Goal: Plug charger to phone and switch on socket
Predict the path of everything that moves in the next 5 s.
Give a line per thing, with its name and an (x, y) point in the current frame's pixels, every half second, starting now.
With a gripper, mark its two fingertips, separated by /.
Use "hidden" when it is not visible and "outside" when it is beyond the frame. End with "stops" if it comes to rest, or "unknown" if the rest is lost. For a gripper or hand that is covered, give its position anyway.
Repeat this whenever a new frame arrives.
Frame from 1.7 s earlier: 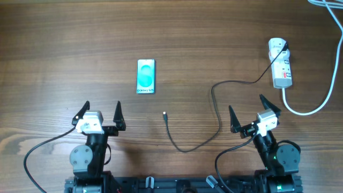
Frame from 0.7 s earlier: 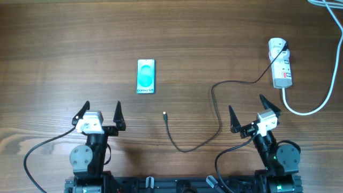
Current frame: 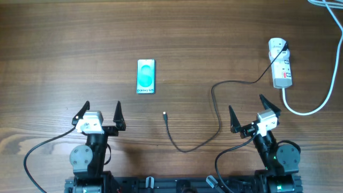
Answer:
robot's left gripper: (89, 102)/(118, 102) (89, 102)/(118, 102) (89, 103)/(119, 105) (84, 70)/(115, 65) (119, 51)/(119, 51) (124, 55)/(148, 50) (137, 74)/(160, 72) (136, 77)/(159, 74) (131, 84)/(151, 83) (130, 81)/(152, 79) (129, 81)/(153, 79)

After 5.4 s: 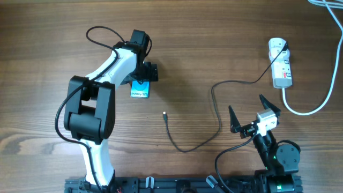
blue-screen Galaxy phone: (140, 80) (140, 80) (140, 80) (140, 80) (140, 80) (140, 80) (140, 80) (140, 80) (140, 81) (139, 82) (133, 83)
robot's left gripper: (129, 81)/(153, 79) (129, 81)/(153, 79) (129, 81)/(153, 79) (129, 81)/(153, 79) (129, 81)/(153, 79) (129, 81)/(153, 79) (129, 81)/(153, 79) (129, 80)/(153, 78) (130, 79)/(152, 78) (132, 81)/(147, 80) (125, 84)/(140, 78)

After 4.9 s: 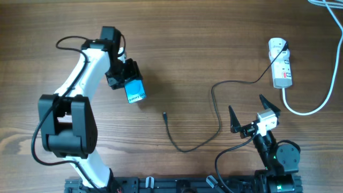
blue-screen Galaxy phone: (133, 84) (134, 78) (134, 78) (134, 78) (134, 78) (140, 79) (154, 80) (167, 82) (170, 82) (166, 69) (163, 58)
robot's left gripper: (126, 85)/(140, 79) (127, 80)/(141, 74) (127, 80)/(141, 74) (127, 80)/(141, 74) (127, 80)/(141, 74) (127, 80)/(141, 74) (145, 80)/(159, 75) (162, 82)/(175, 79) (164, 82)/(179, 79) (162, 58)/(170, 54) (168, 52)/(168, 51)
robot's right gripper: (230, 106)/(259, 95) (230, 106)/(259, 95) (233, 105)/(262, 94) (208, 138)/(224, 111) (229, 107)/(246, 101) (234, 85)/(256, 89) (182, 87)/(194, 89) (164, 91)/(176, 92) (172, 91)/(172, 91) (167, 72)/(167, 72) (165, 72)/(165, 72)

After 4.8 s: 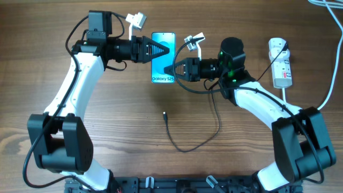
blue-screen Galaxy phone: (163, 58) (163, 58) (160, 67) (154, 83) (148, 98) (158, 106) (176, 110) (177, 109) (177, 109) (176, 111) (163, 100)
robot's left gripper: (167, 52)/(168, 51) (169, 54)/(170, 53) (170, 54)/(170, 53) (162, 55)/(162, 55) (152, 96)/(153, 96) (163, 105)/(163, 105) (182, 110)/(182, 109) (183, 108)/(183, 107) (183, 108)/(183, 107) (182, 109)/(183, 109) (163, 100)/(163, 100)
robot's right gripper: (165, 71)/(165, 71) (165, 71)/(165, 71) (166, 70)/(166, 70) (168, 65)/(169, 68) (187, 84)/(202, 96) (192, 82)/(209, 94) stops

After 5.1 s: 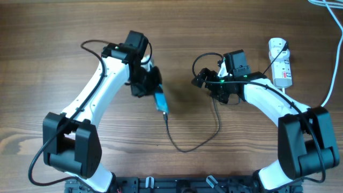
blue-screen Galaxy phone: (160, 97) (163, 71) (157, 71) (151, 71) (146, 70) (137, 68) stops
robot's left gripper: (160, 93)/(161, 93) (163, 68)/(164, 68) (161, 71)/(161, 70) (153, 68)/(153, 68) (149, 68)/(149, 68) (141, 67)/(141, 67) (136, 66)/(137, 66) stops
robot's right gripper: (193, 82)/(210, 94) (193, 82)/(210, 94) (193, 82)/(210, 93) (195, 78)/(212, 89) (176, 95)/(190, 99) (166, 84)/(182, 82) (159, 116)/(165, 115) (161, 123)/(169, 122) (165, 118)/(169, 118) (162, 117)/(172, 117) (165, 116)/(170, 116)

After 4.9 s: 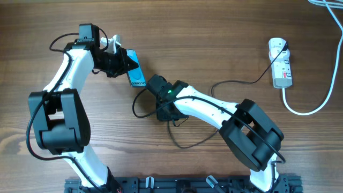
blue-screen Galaxy phone: (135, 68) (136, 68) (139, 67) (141, 66) (141, 66) (141, 65) (141, 65) (141, 64) (140, 64) (139, 61) (139, 61)
black charger cable: (216, 105) (216, 105) (208, 103) (203, 97) (204, 95) (204, 94) (204, 93) stops
robot's left gripper: (137, 66)/(137, 66) (138, 66)/(139, 65) (144, 64)/(144, 64) (146, 63)/(146, 63) (146, 62)/(146, 62) (146, 63)/(146, 62) (146, 62)/(146, 62) (146, 62)/(146, 62) (146, 61)/(146, 61) stops
robot's right gripper: (167, 117)/(168, 116) (167, 116)/(168, 116) (148, 119)/(149, 119) (138, 108)/(138, 108) (143, 105)/(143, 105) (143, 100)/(144, 100) (146, 97)/(146, 97) (147, 97)/(147, 96) (146, 95)/(146, 95) stops

